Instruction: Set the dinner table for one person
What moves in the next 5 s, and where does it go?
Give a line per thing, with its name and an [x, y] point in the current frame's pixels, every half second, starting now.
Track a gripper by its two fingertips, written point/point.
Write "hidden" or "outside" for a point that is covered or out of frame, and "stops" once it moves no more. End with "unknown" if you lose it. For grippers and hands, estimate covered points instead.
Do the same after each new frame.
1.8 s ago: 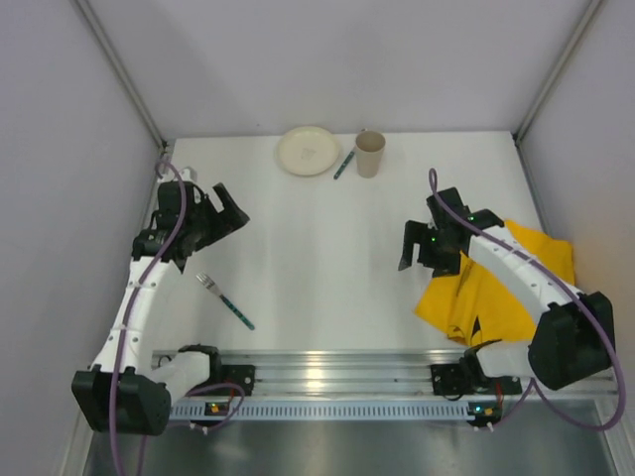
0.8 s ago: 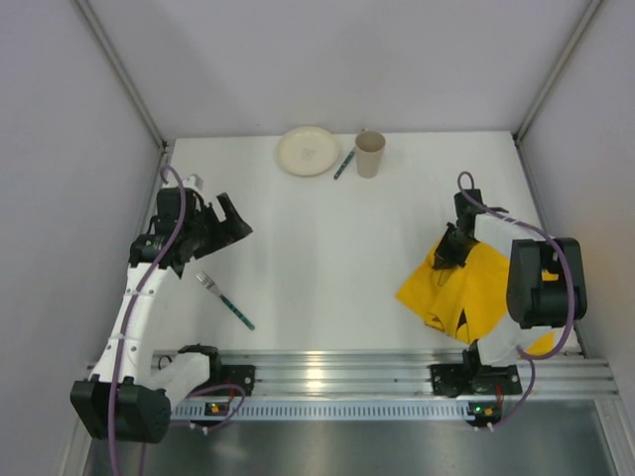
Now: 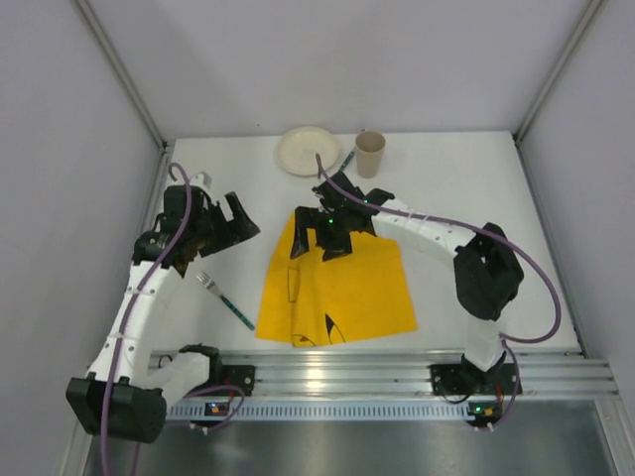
yellow cloth placemat: [337, 276] [337, 276] [338, 276] [338, 276] [349, 276] stops
cream plate: [309, 151] [309, 151] [309, 151] [309, 151] [309, 151] [309, 151] [309, 151] [309, 151] [309, 151] [310, 153] [321, 169]
robot's left gripper: [229, 243]/[258, 230] [254, 292]/[284, 284] [274, 283]/[290, 279] [292, 277]/[292, 277] [277, 276]/[277, 276] [262, 278]/[262, 278] [238, 258]/[268, 245] [255, 193]/[279, 177] [276, 171]/[294, 153] [292, 167]/[293, 166] [276, 167]/[276, 167]
robot's right gripper: [292, 256]/[323, 258] [380, 262]/[411, 270] [389, 268]/[419, 276] [378, 271]/[378, 271] [427, 270]/[428, 270] [443, 274]/[443, 274] [433, 263]/[466, 271] [424, 242]/[456, 252] [428, 253]/[461, 263] [427, 252]/[460, 261] [425, 246]/[458, 254]

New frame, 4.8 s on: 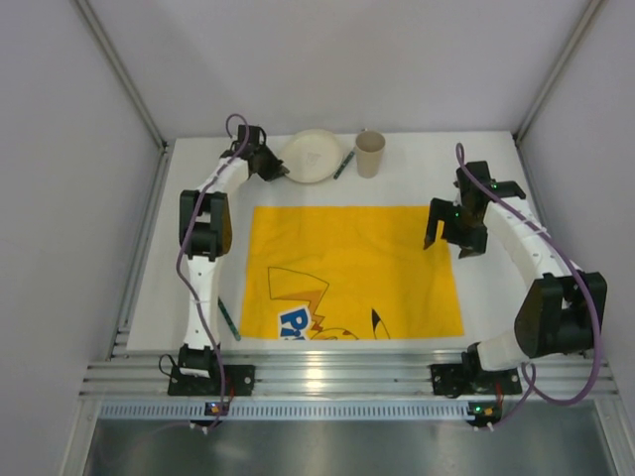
cream plate: [311, 156] [333, 187] [354, 271] [345, 278] stops
green-handled fork: [222, 306] [222, 306] [222, 306] [222, 306] [222, 306] [222, 305] [217, 261] [266, 252] [277, 267] stops
robot's left gripper: [286, 171]/[286, 171] [298, 188]/[298, 188] [318, 268]/[319, 268] [267, 266]/[299, 256] [204, 326]/[227, 301] [220, 312]/[224, 307] [211, 261]/[212, 260] [271, 234]/[273, 234] [271, 270]/[285, 270] [267, 240]/[301, 235] [271, 235]/[304, 233]
robot's right gripper: [426, 247]/[459, 255] [427, 243]/[460, 251] [430, 261]/[463, 270] [429, 269]/[463, 278] [424, 276]/[457, 283] [420, 279]/[453, 285] [420, 278]/[454, 283] [423, 272]/[458, 278] [424, 266]/[460, 274] [382, 164]/[412, 176] [371, 145]/[390, 163]

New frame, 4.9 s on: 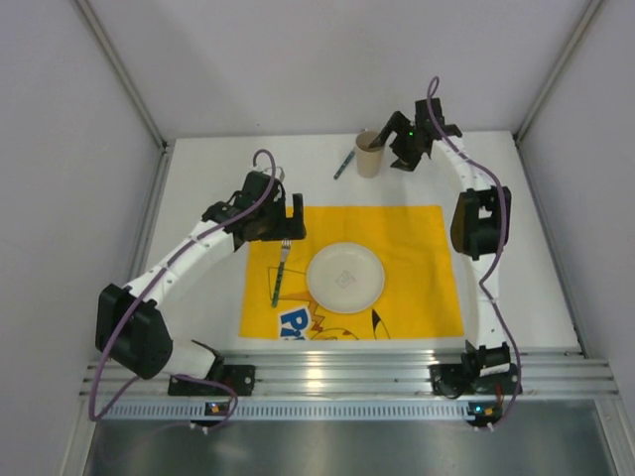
beige cup: [369, 154] [377, 146] [408, 160] [414, 220] stops
robot's left gripper: [271, 234]/[304, 233] [275, 222]/[307, 221] [288, 191]/[315, 185] [297, 196]/[322, 189] [292, 203]/[318, 196] [307, 176]/[333, 173] [332, 181]/[358, 185] [325, 173]/[352, 176] [337, 169]/[339, 169] [340, 178]/[342, 178] [335, 167]/[337, 166]
robot's right gripper: [369, 147]/[390, 165] [393, 147]/[393, 148] [432, 162]/[433, 162] [434, 240]/[435, 241] [429, 216]/[430, 216] [423, 214]/[453, 221] [441, 206]/[475, 217] [437, 223]/[470, 232] [430, 217]/[462, 226] [430, 205]/[460, 214] [407, 144]/[431, 157]

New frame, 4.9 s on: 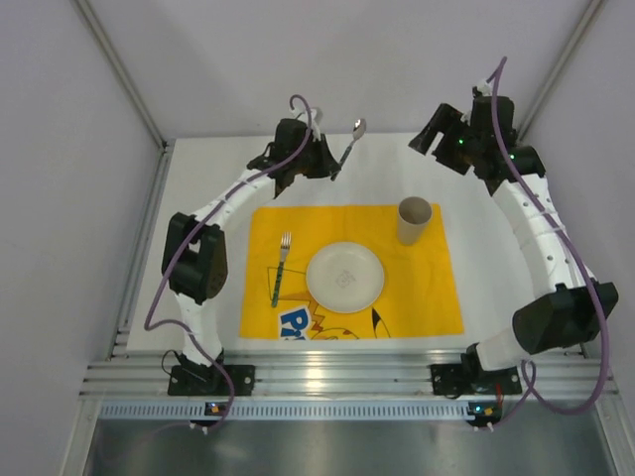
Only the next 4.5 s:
green-handled spoon: [348, 149] [340, 155] [337, 161] [353, 136] [397, 241] [425, 301] [426, 289] stops
robot's left gripper: [336, 168]/[338, 167] [328, 173]/[331, 172] [324, 175]/[327, 175] [310, 182]/[338, 178] [254, 197]/[286, 189] [255, 208]/[286, 200] [254, 209]/[285, 201] [258, 215]/[288, 207] [261, 213]/[291, 205] [237, 234]/[270, 230]
robot's right gripper: [411, 144]/[436, 157] [340, 157]/[359, 171] [332, 163]/[335, 165] [347, 144]/[348, 145] [412, 266]/[413, 266] [424, 305]/[425, 305] [425, 286]/[429, 286] [427, 282]/[446, 281] [430, 217]/[472, 220] [398, 212]/[434, 214]

